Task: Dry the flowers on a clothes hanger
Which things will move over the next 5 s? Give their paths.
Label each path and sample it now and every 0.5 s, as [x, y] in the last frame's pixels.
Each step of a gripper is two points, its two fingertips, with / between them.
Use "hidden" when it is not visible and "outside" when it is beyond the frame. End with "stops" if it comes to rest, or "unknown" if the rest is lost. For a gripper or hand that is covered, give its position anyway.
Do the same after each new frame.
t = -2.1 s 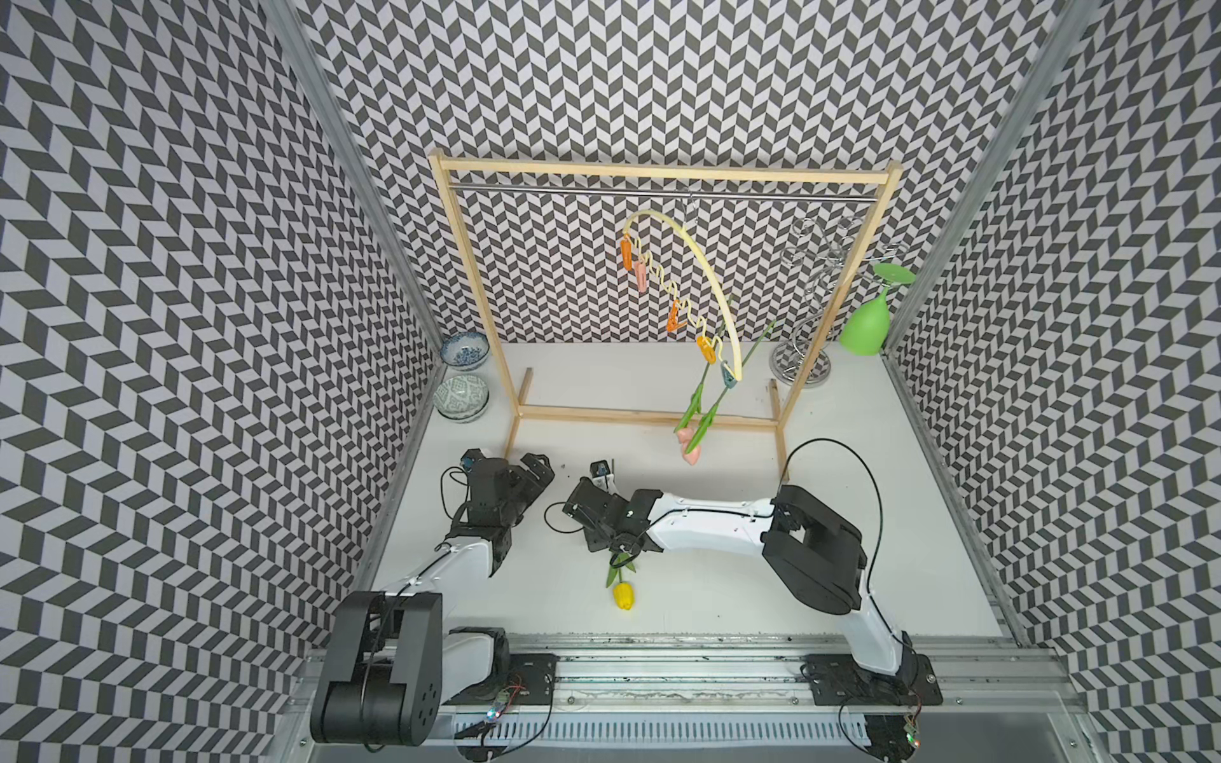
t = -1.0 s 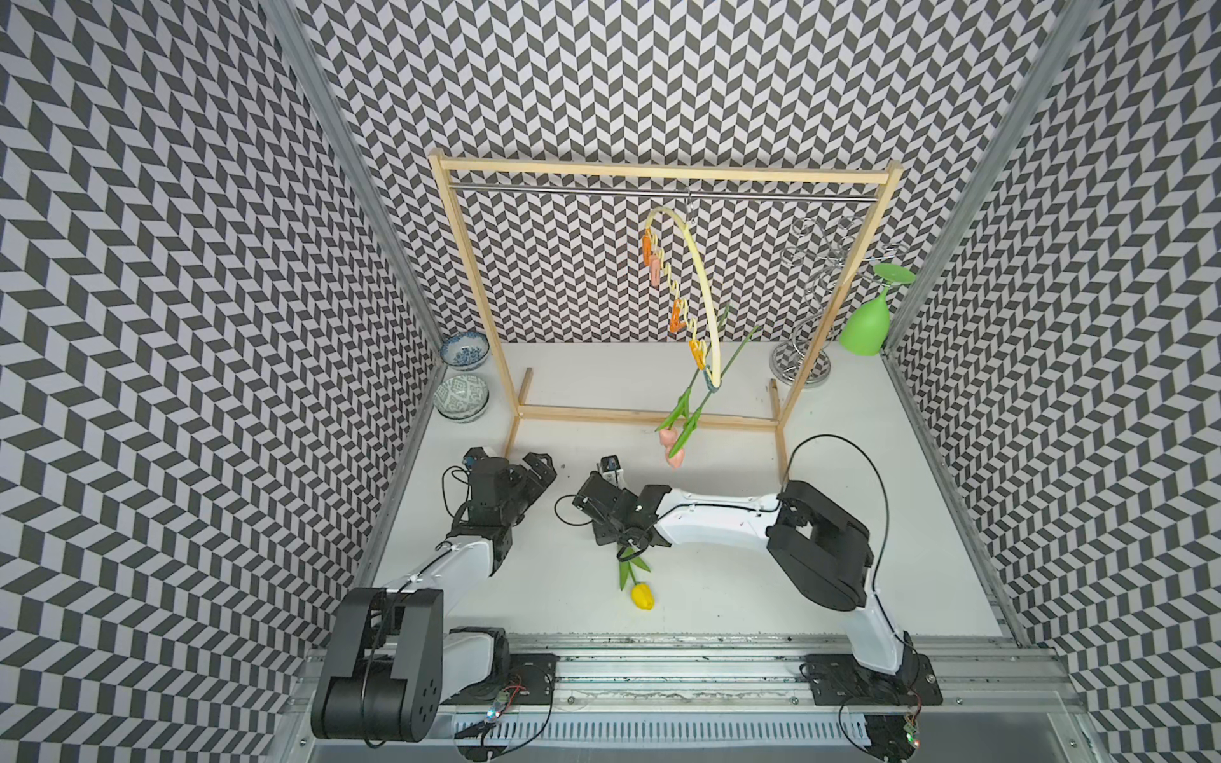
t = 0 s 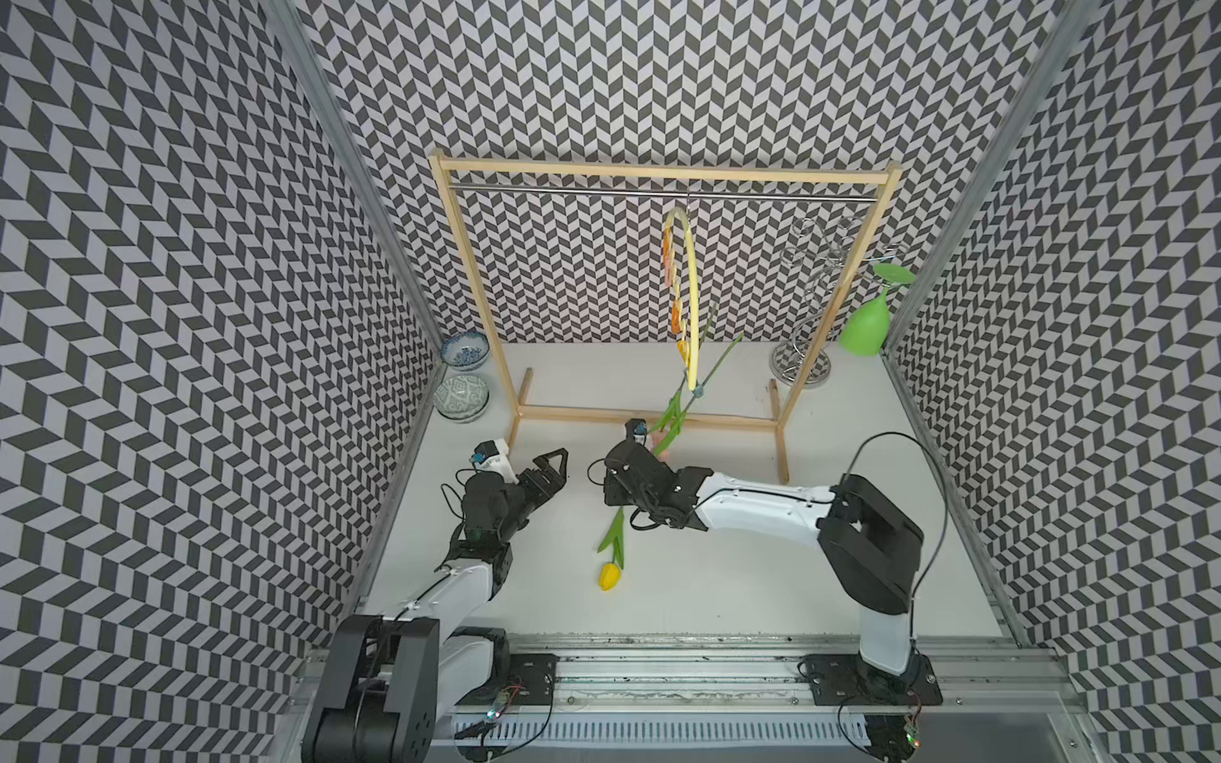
yellow tulip: [616, 532] [614, 532] [614, 532] [614, 532] [614, 532] [618, 537] [623, 534] [636, 508] [671, 481] [686, 465] [682, 449]
robot's left gripper: [541, 472]/[566, 452] [542, 472]/[567, 452] [536, 473]/[562, 452] [533, 474]/[559, 452] [532, 474]/[557, 453] [533, 474]/[556, 454] [533, 474]/[557, 454] [539, 467]/[562, 449] [580, 409]/[605, 402] [632, 340]/[657, 354] [653, 308]/[682, 329]
robot's right gripper: [610, 476]/[615, 476] [619, 497]/[636, 499] [605, 491]/[617, 493] [618, 496]/[626, 497] [617, 498]/[624, 498] [616, 498]/[618, 498] [624, 501]/[626, 501] [629, 461]/[630, 461] [684, 443]/[685, 443] [704, 429]/[705, 429] [688, 412]/[689, 412]

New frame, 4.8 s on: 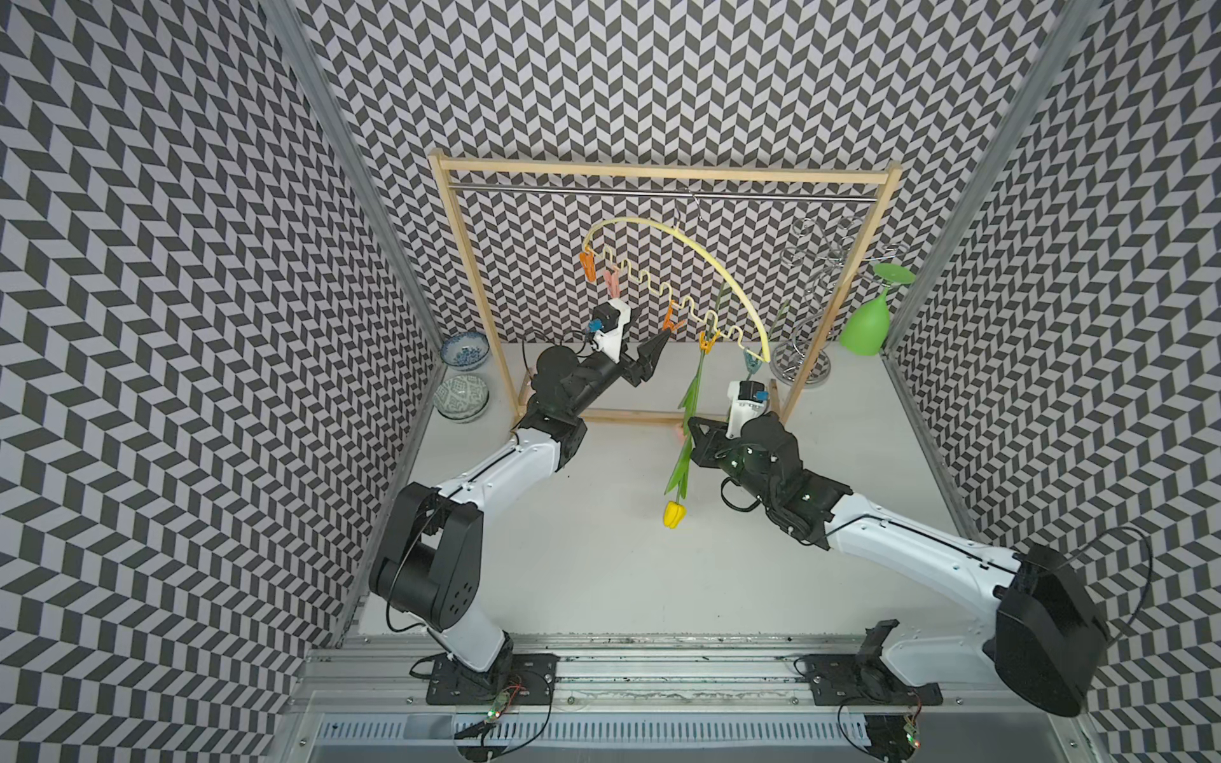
robot's left gripper: [642, 310]/[670, 331] [664, 306]/[689, 325] [673, 308]/[694, 324] [662, 306]/[687, 322] [661, 310]/[683, 324] [663, 312]/[677, 321] [660, 312]/[679, 323] [664, 315]/[686, 328] [669, 311]/[691, 324] [677, 313]/[696, 324] [686, 312]/[700, 320]
robot's right gripper: [691, 420]/[692, 420] [688, 399]/[689, 399] [688, 399]/[689, 399] [687, 400]/[688, 401] [683, 401]/[684, 401] [680, 415]/[681, 416] [679, 424]/[680, 424] [672, 402]/[673, 403] stops

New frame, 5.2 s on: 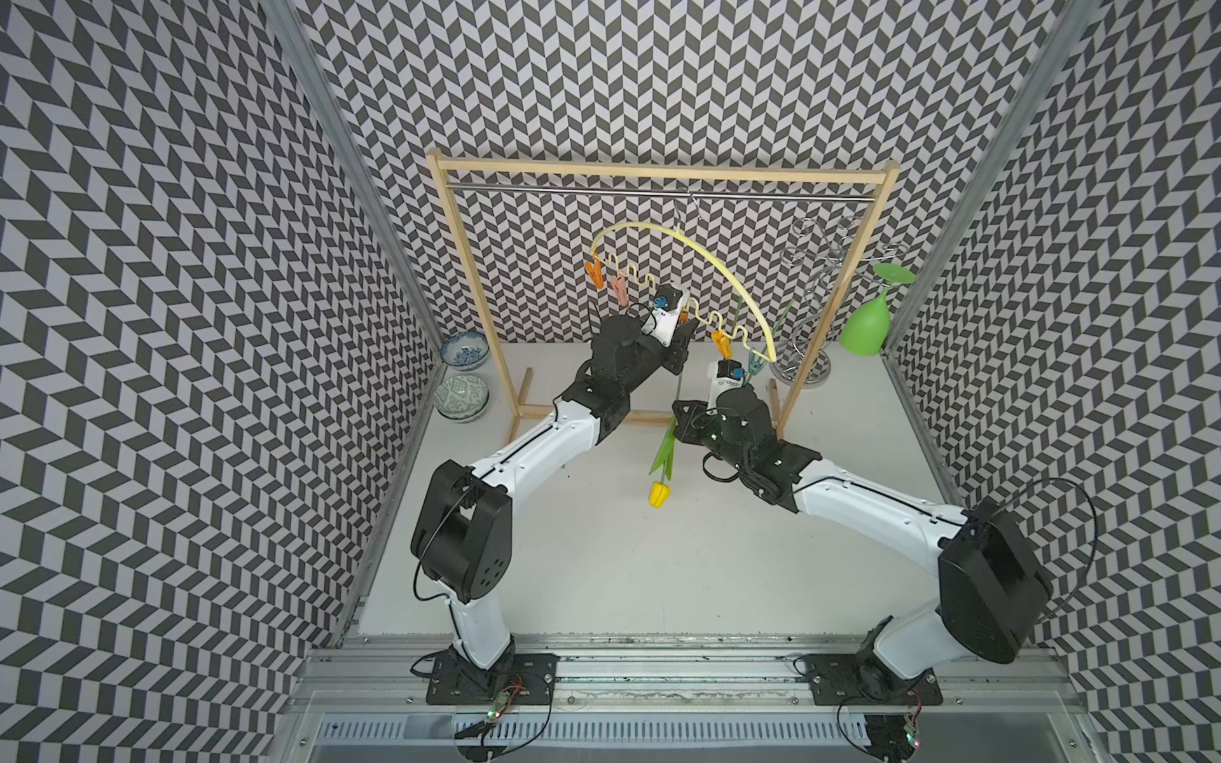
yellow tulip: [670, 439] [673, 428] [670, 424] [669, 421] [667, 416] [667, 411] stops
robot's right gripper: [676, 403]/[677, 403] [683, 391]/[684, 392] [681, 383]/[682, 383] [677, 385]/[678, 385] [683, 378]/[683, 378] [679, 372]/[680, 372] [685, 369]/[685, 369] [679, 368]/[680, 369] [685, 365]/[686, 366] stops

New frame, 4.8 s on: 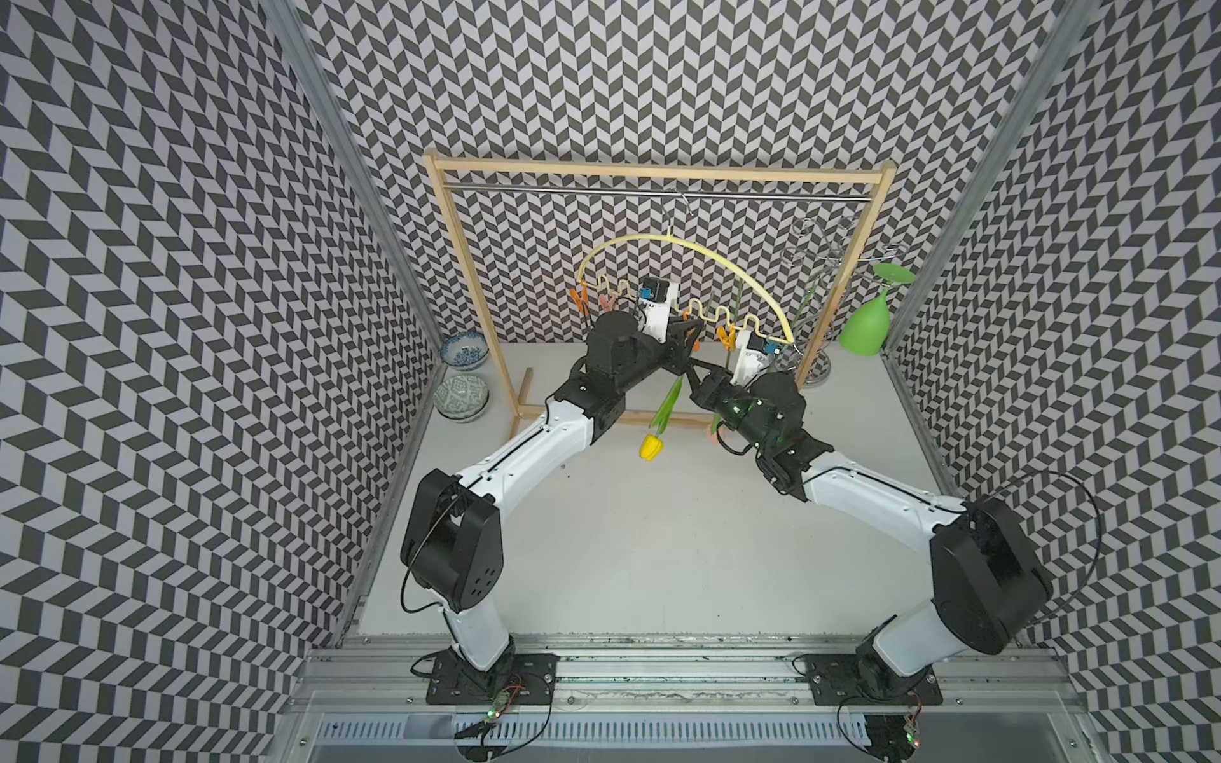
yellow tulip: [668, 404] [668, 403] [668, 402] [672, 388] [669, 375] [661, 367] [652, 361] [647, 364] stops
yellow arched clip hanger: [683, 290] [682, 289] [681, 288] [681, 289] [684, 289] [676, 287] [665, 286] [660, 287] stops
robot's left gripper: [694, 319]/[703, 323] [694, 319]/[704, 324] [689, 318]/[710, 326] [689, 318]/[710, 326] [685, 324]/[710, 333] [656, 334]/[700, 347] [578, 373]/[629, 373] [511, 431]/[561, 420] [488, 436]/[538, 424] [486, 443]/[535, 436] [481, 444]/[530, 437]
robot's right gripper: [686, 360]/[687, 360] [686, 358]/[687, 358] [685, 357]/[686, 357] [679, 364]/[687, 367] [681, 388]/[692, 389] [685, 438]/[699, 429] [733, 449]/[758, 431] [805, 460]/[856, 465] [826, 457]/[879, 470] [833, 449]/[884, 463] [816, 436]/[867, 446]

